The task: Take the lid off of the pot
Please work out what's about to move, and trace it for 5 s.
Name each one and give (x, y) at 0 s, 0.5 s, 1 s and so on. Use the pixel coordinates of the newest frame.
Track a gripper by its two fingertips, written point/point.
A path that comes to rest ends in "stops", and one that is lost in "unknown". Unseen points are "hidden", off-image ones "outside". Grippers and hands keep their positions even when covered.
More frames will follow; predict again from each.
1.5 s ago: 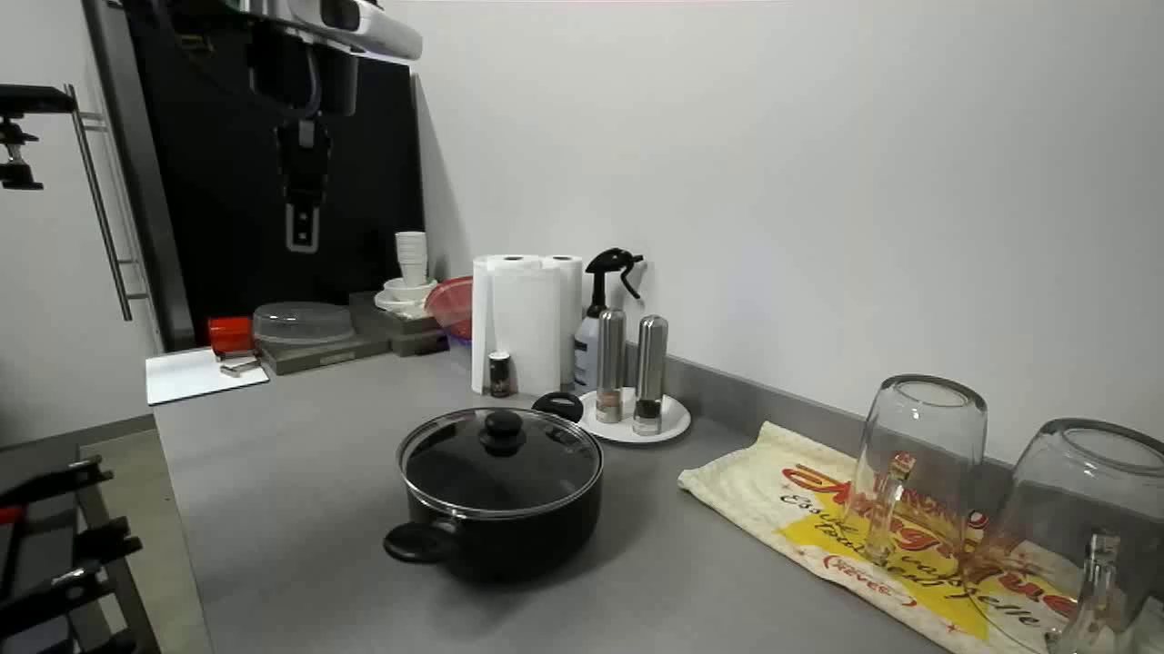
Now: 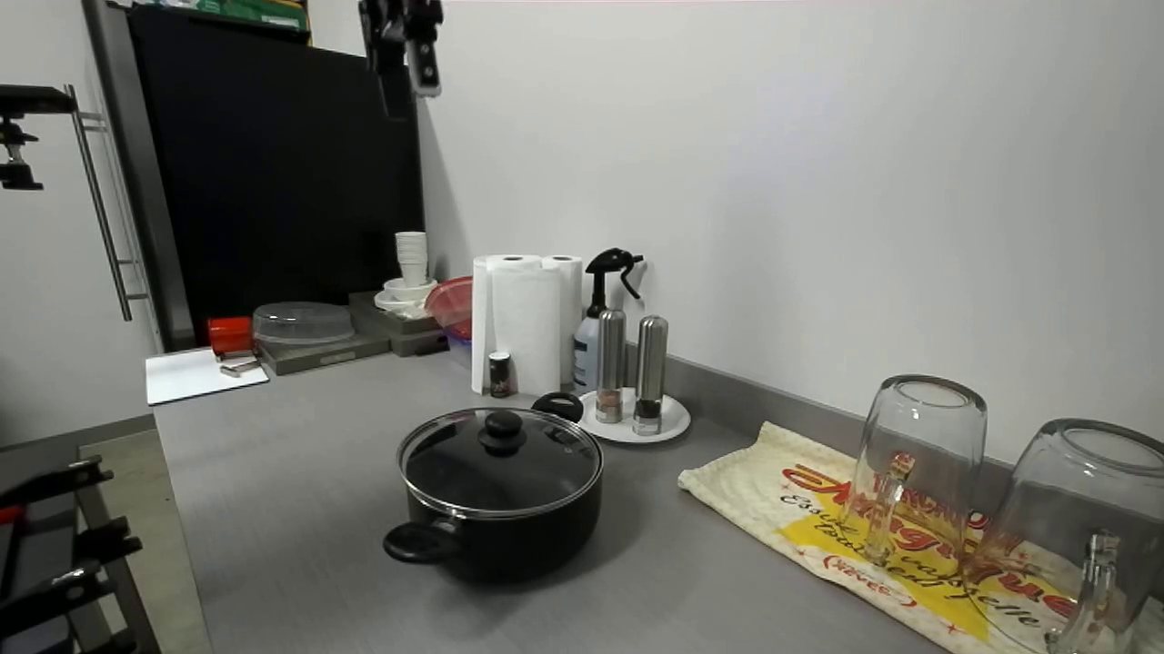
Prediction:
gripper: (435, 90)/(407, 116) (457, 80)/(427, 109) (450, 127)/(419, 150) (441, 151)/(410, 171) (503, 103)/(469, 122) (544, 149)/(511, 149) (526, 269)/(498, 257) (515, 329)/(492, 310) (503, 367)/(484, 345) (513, 390)/(495, 367) (535, 396)/(516, 373)

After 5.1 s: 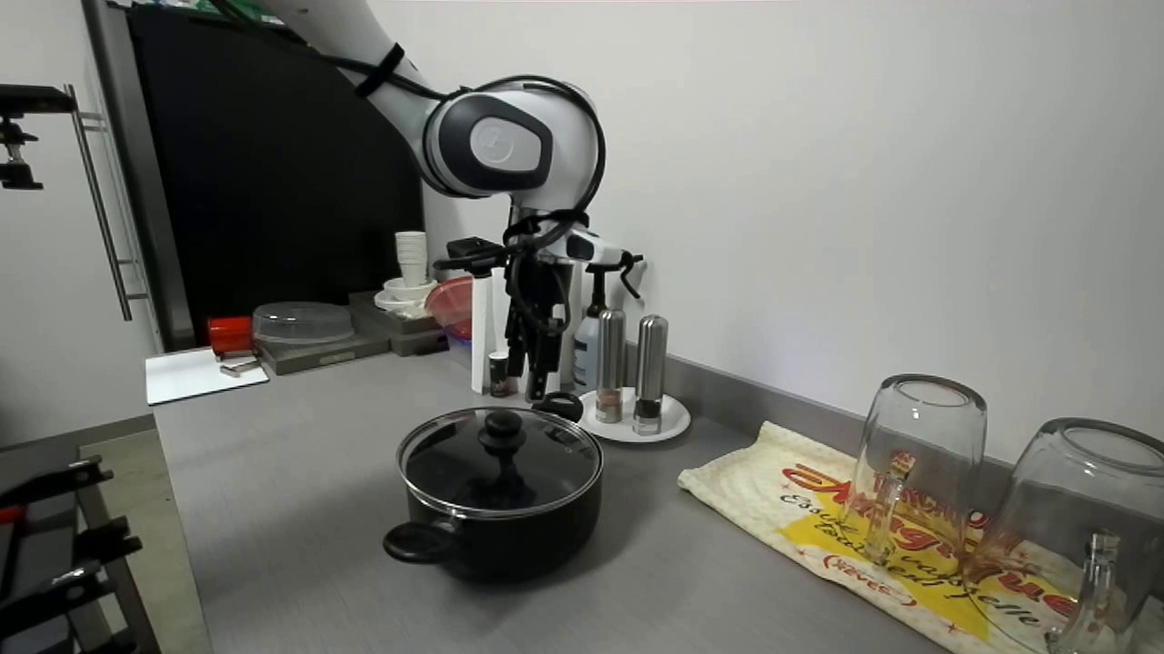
glass pot lid with black knob: (500, 458) (500, 458) (500, 458) (500, 458) (500, 458) (500, 458) (500, 458) (502, 458) (513, 429) (529, 375) (536, 321)
gripper: (534, 405)/(515, 381) (529, 428)/(511, 402) (524, 432)/(507, 406) (509, 438)/(493, 411) (503, 435)/(488, 408) (505, 433)/(489, 407) (501, 443)/(486, 416) (495, 445)/(487, 429) (496, 444)/(489, 429) (532, 380)/(521, 369) (539, 304)/(524, 297)

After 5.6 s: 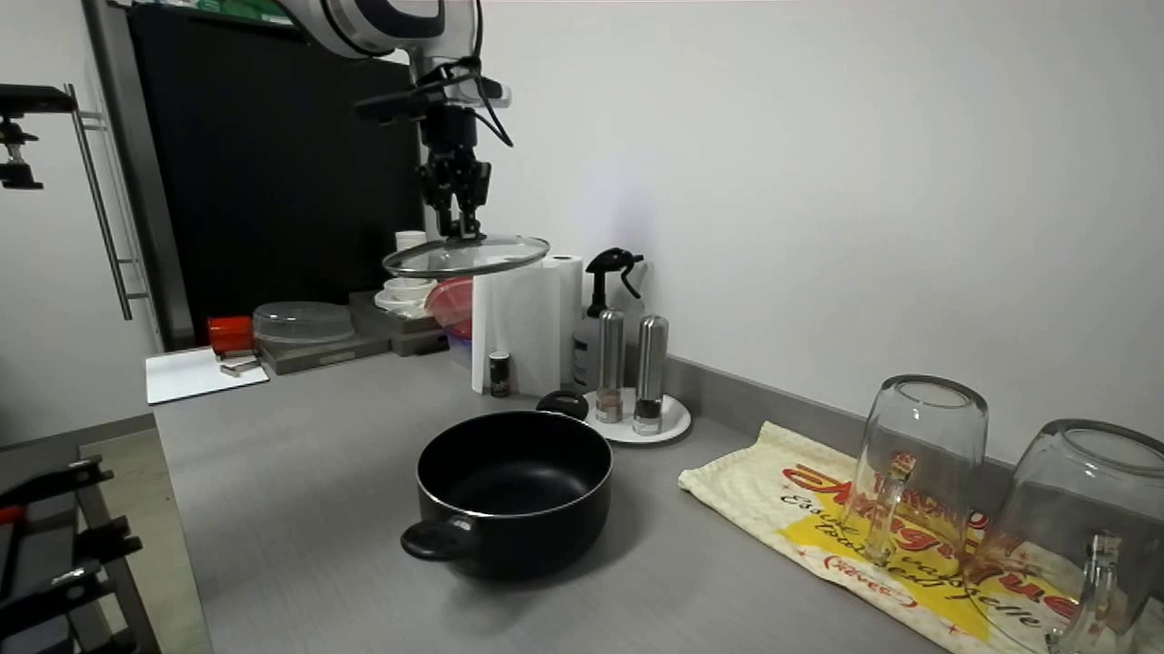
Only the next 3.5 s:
glass pot lid with black knob: (466, 253) (408, 279) (362, 321) (338, 367) (316, 413) (314, 423) stops
gripper: (470, 239)/(450, 238) (414, 263)/(392, 262) (368, 310)/(347, 308) (338, 357)/(319, 352) (318, 404)/(300, 397) (312, 422)/(294, 415) stops

